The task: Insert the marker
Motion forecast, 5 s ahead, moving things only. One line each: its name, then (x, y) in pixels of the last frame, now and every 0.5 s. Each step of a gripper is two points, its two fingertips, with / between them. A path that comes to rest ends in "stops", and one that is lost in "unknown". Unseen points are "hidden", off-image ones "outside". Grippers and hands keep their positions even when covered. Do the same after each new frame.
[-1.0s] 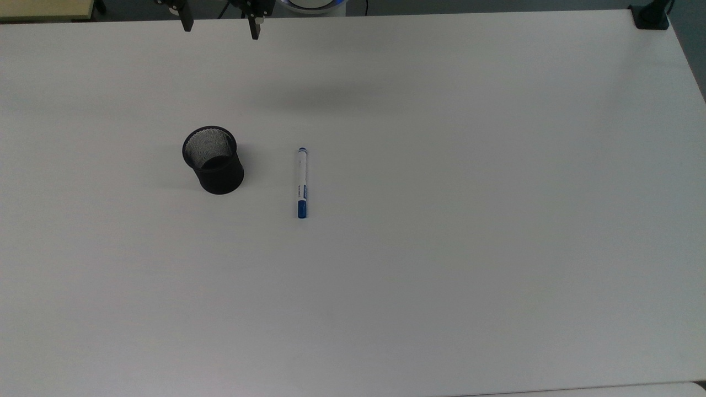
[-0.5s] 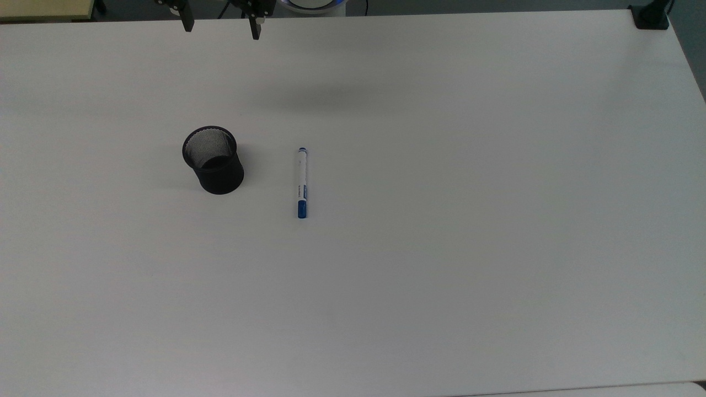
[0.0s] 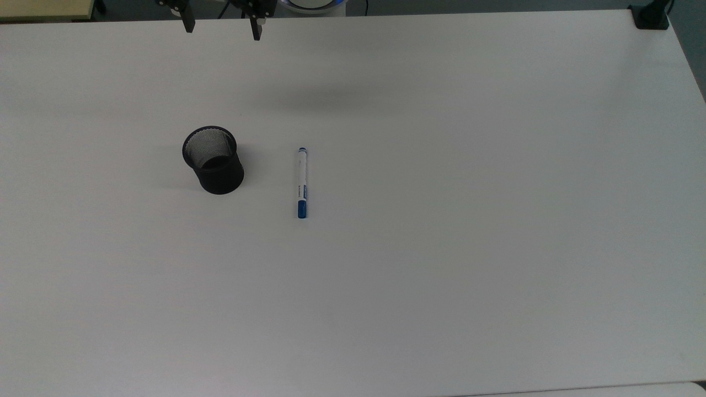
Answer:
white marker with blue cap: (302, 183) (302, 183) (302, 183) (302, 183) (302, 183) (298, 181) (271, 157) (222, 128) (188, 129) (195, 153) (203, 163)
gripper: (194, 28)/(255, 35) (239, 76)/(297, 79) (263, 151)/(316, 151) (273, 186)/(318, 189) (285, 201)/(316, 205) (296, 204)/(305, 205) (268, 180)/(277, 182) (205, 132)/(216, 133) (181, 150)/(191, 152) (188, 173)/(197, 175) (188, 179)/(201, 182)

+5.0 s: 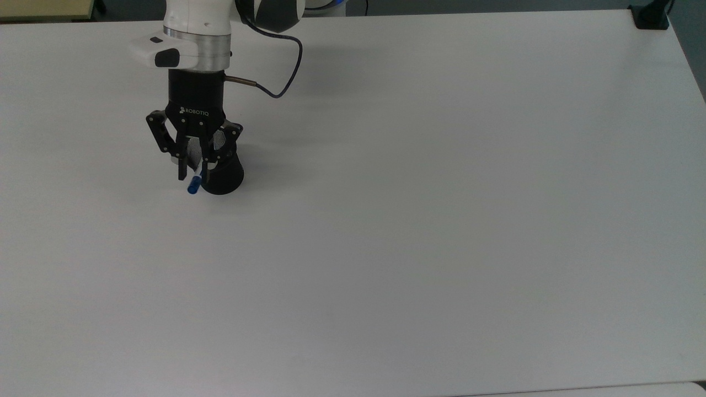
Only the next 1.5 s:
gripper: (185, 178)/(203, 181) (157, 162)/(202, 171) (132, 64)/(190, 79) (159, 6)/(220, 18)

